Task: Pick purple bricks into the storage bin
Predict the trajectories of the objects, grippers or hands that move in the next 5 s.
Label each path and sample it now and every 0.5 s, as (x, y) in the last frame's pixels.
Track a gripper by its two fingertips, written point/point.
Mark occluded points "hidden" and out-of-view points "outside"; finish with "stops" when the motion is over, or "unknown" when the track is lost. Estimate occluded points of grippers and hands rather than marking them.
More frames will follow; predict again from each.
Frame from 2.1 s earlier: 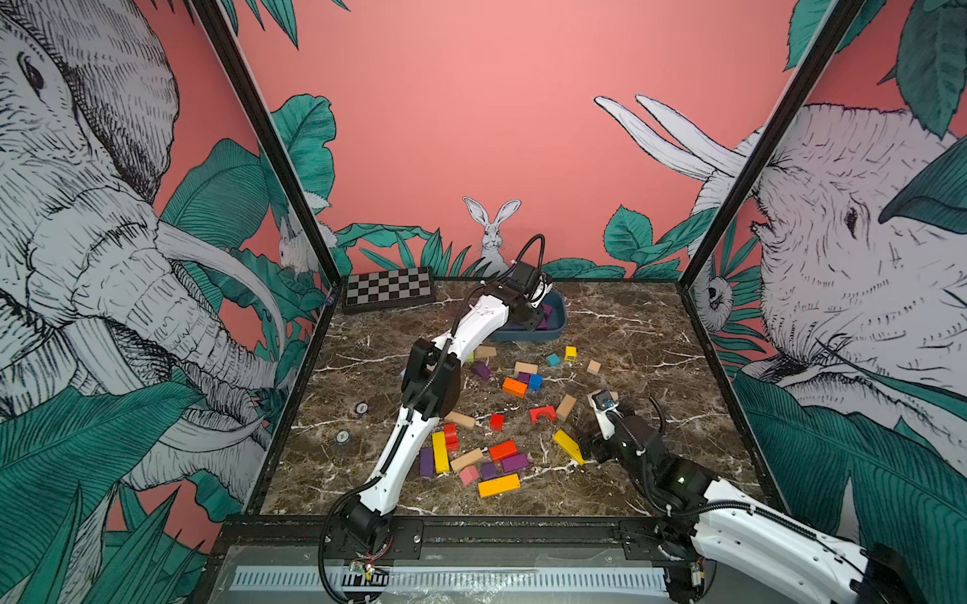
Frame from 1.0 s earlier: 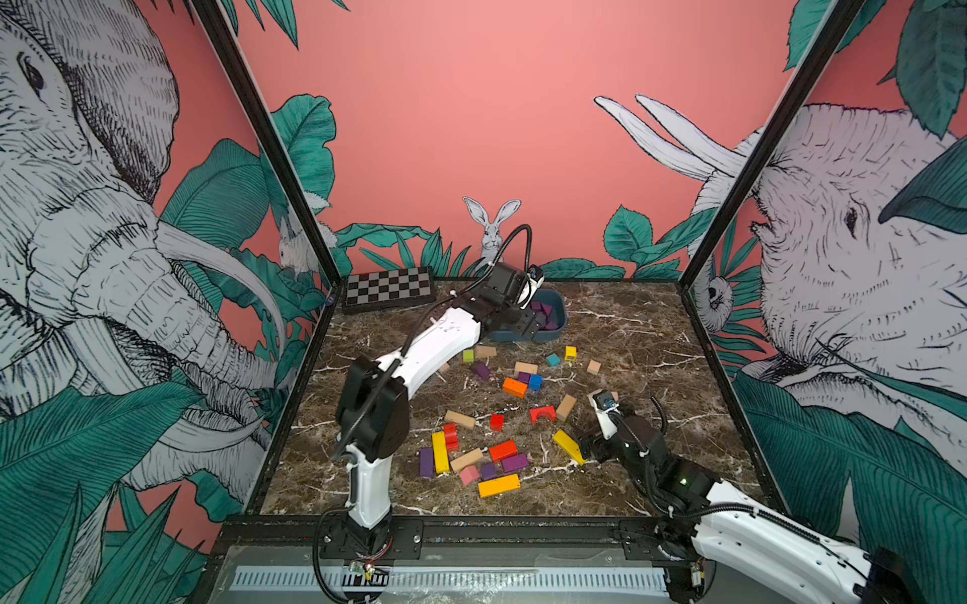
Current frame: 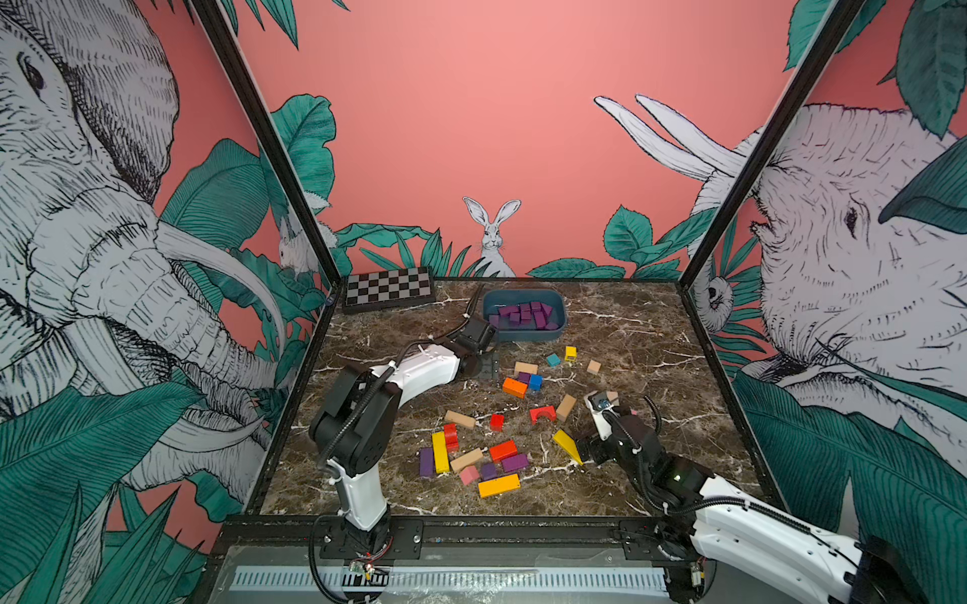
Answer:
purple brick: hidden hidden hidden hidden hidden (501, 369) (481, 388) hidden hidden hidden hidden
left gripper: (473, 374)/(489, 377) (475, 370)/(488, 373) (477, 366)/(487, 369) (489, 358)/(498, 360) (508, 344)/(517, 345) (526, 328)/(535, 329) (517, 341)/(527, 342) (478, 388)/(492, 391) (480, 392)/(495, 396) stops

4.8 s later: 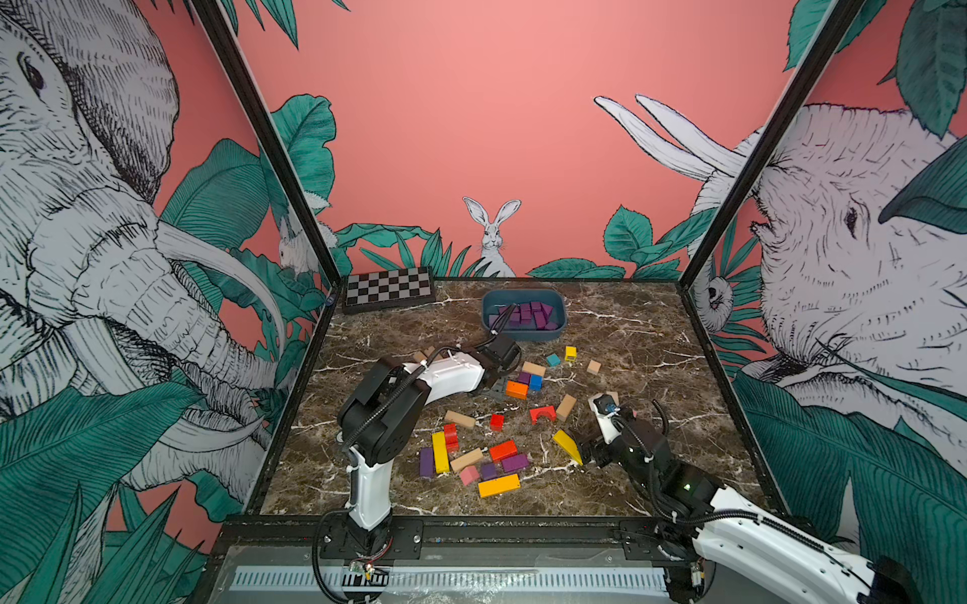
left gripper: (485, 387)/(500, 391) (486, 388)/(500, 391) (486, 388)/(500, 391) (485, 389)/(498, 392) (481, 390)/(494, 393) (474, 390)/(487, 393) (470, 393)/(481, 396) (476, 385)/(486, 388) (488, 368)/(497, 371) (500, 351)/(509, 354) (518, 330)/(527, 332)

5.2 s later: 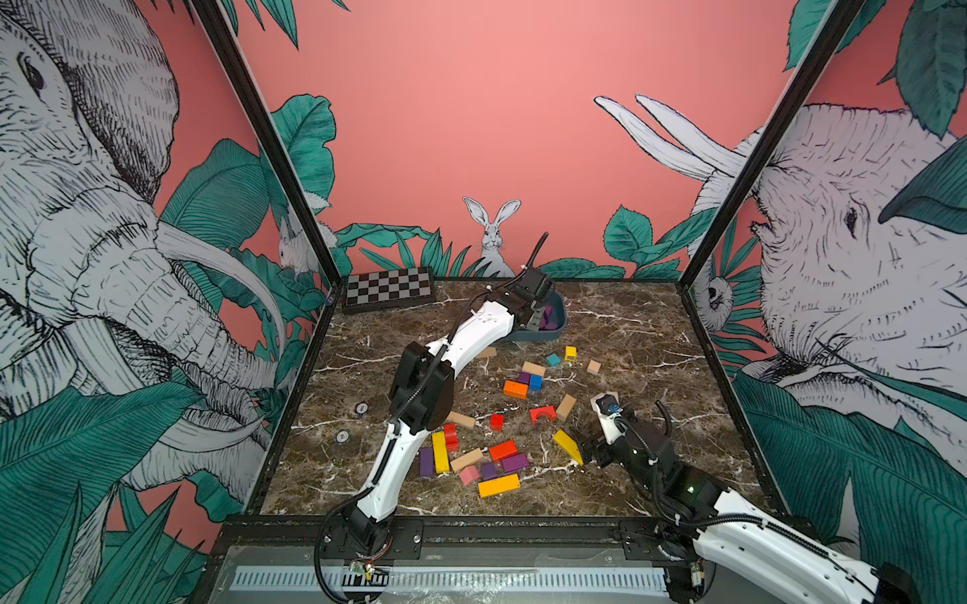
left gripper: (527, 320)/(536, 322) (503, 311)/(512, 314) (505, 317)/(520, 319) (475, 362)/(489, 357) (450, 404)/(465, 395) (448, 420)/(463, 410) (445, 436)/(461, 426) stops
right gripper: (580, 442)/(595, 453) (577, 442)/(592, 453) (574, 442)/(589, 455) (562, 422)/(577, 433) (544, 402)/(557, 413) (527, 393)/(538, 405) (510, 385)/(519, 397) (506, 382)/(517, 393) (506, 379)/(518, 390) stops

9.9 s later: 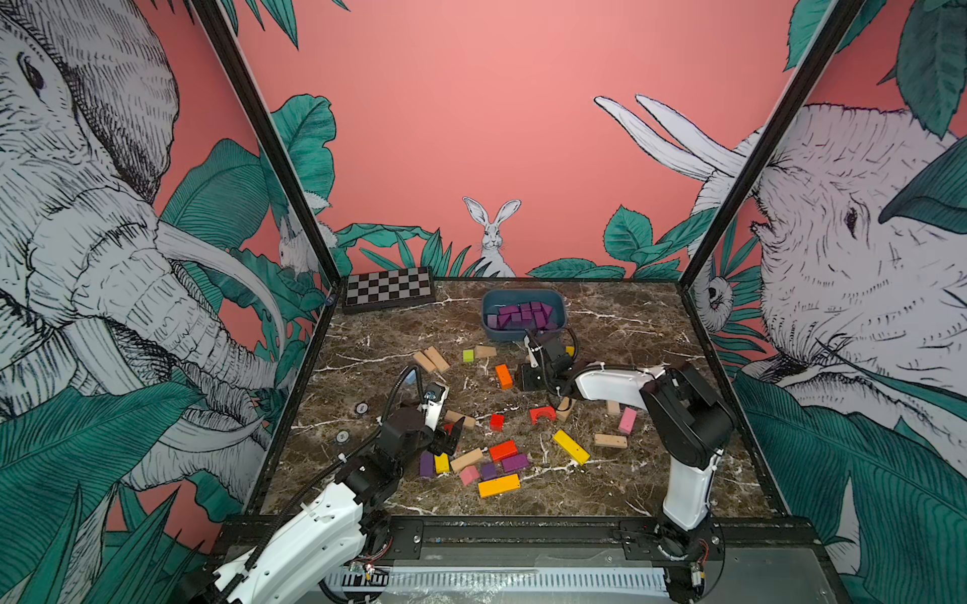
right gripper: (515, 374)/(521, 385) (517, 365)/(523, 375) (511, 288)/(517, 298) (523, 312)/(529, 322) (524, 314)/(530, 323) (524, 315)/(530, 324) (523, 314)/(530, 326) (509, 347)/(520, 361) (517, 442)/(527, 458) (513, 449)/(522, 464) (509, 456)/(516, 470)

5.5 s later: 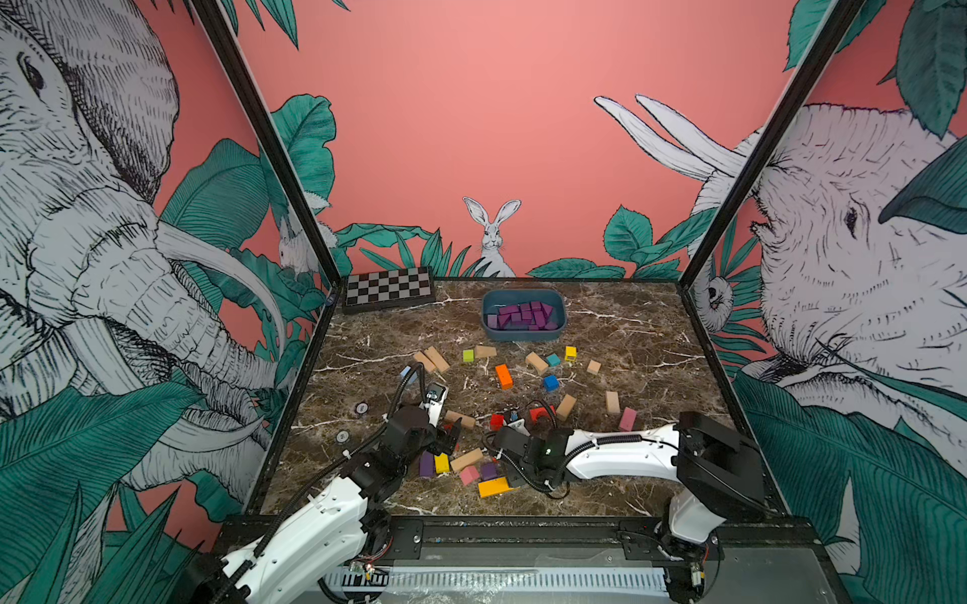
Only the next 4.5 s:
right gripper: (505, 462)/(511, 476) (512, 452)/(518, 464) (525, 390)/(532, 401) (538, 324)/(545, 334) (538, 318)/(545, 329) (537, 316)/(545, 327) (533, 314)/(544, 326) (567, 352)/(579, 367) (595, 427)/(612, 436) (595, 429)/(612, 438)

